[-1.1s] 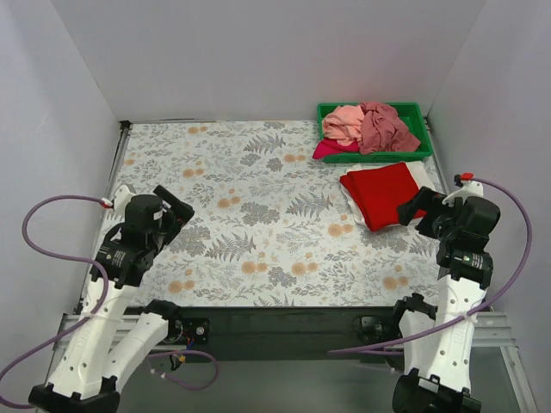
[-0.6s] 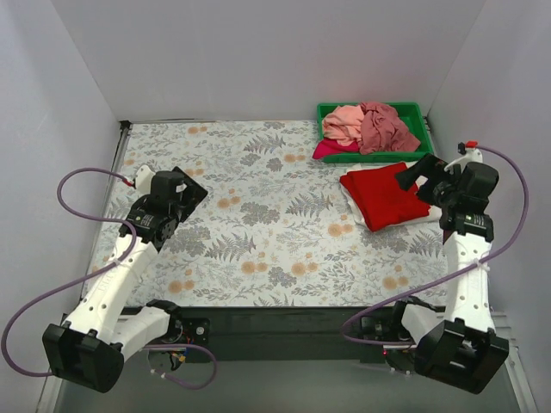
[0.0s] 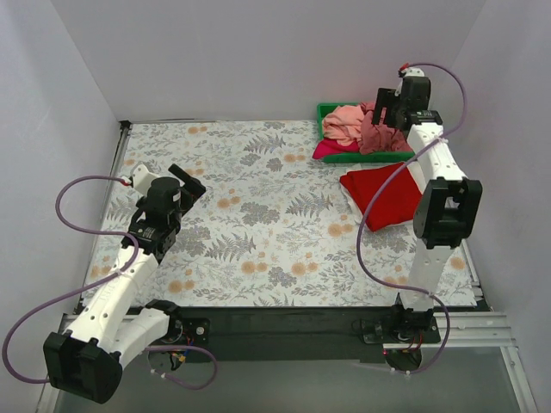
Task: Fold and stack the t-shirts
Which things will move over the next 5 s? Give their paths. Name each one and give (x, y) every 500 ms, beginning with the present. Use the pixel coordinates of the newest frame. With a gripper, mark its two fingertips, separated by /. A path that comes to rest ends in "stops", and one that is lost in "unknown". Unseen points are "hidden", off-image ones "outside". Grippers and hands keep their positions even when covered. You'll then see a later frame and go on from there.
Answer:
dusty rose t-shirt: (386, 129) (386, 129) (386, 129) (359, 132) (296, 147) (252, 177) (276, 206) (288, 220) stops
robot's left gripper: (175, 202)/(197, 180) (174, 203)/(197, 182) (174, 204)/(196, 182) (181, 204)/(203, 183) (184, 216)/(203, 193) (174, 231)/(193, 206) (194, 261)/(214, 237) (205, 288)/(221, 261) (208, 274)/(217, 258) (212, 267)/(213, 265) (213, 264)/(214, 262)
robot's right gripper: (376, 117)/(401, 120) (373, 130)/(384, 131) (384, 128)/(384, 128) (436, 56)/(436, 56) (335, 74)/(335, 74) (310, 145)/(311, 145) (348, 213)/(374, 216) (338, 235)/(360, 237) (335, 241)/(357, 243) (336, 254)/(358, 257) (332, 254)/(352, 257)

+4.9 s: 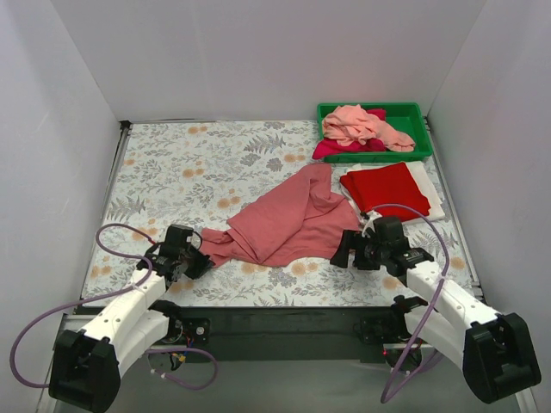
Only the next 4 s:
dusty rose t-shirt: (288, 220) (288, 220) (290, 218) (280, 209) (272, 200) (273, 199) (265, 195) (258, 191) (252, 188)
robot's left gripper: (212, 264)/(213, 263) (214, 262)/(215, 261) (210, 224)/(211, 223) (168, 169)/(168, 168) (97, 149)/(97, 149) (158, 64)/(159, 62) (95, 50)/(96, 48) (146, 235)/(150, 223) (150, 254)/(152, 225)
robot's right gripper: (331, 261)/(352, 262) (340, 247)/(348, 249) (345, 219)/(345, 219) (387, 150)/(387, 150) (421, 132)/(421, 132) (328, 55)/(328, 55) (320, 55)/(320, 55) (318, 216)/(321, 215) (327, 230)/(350, 225)

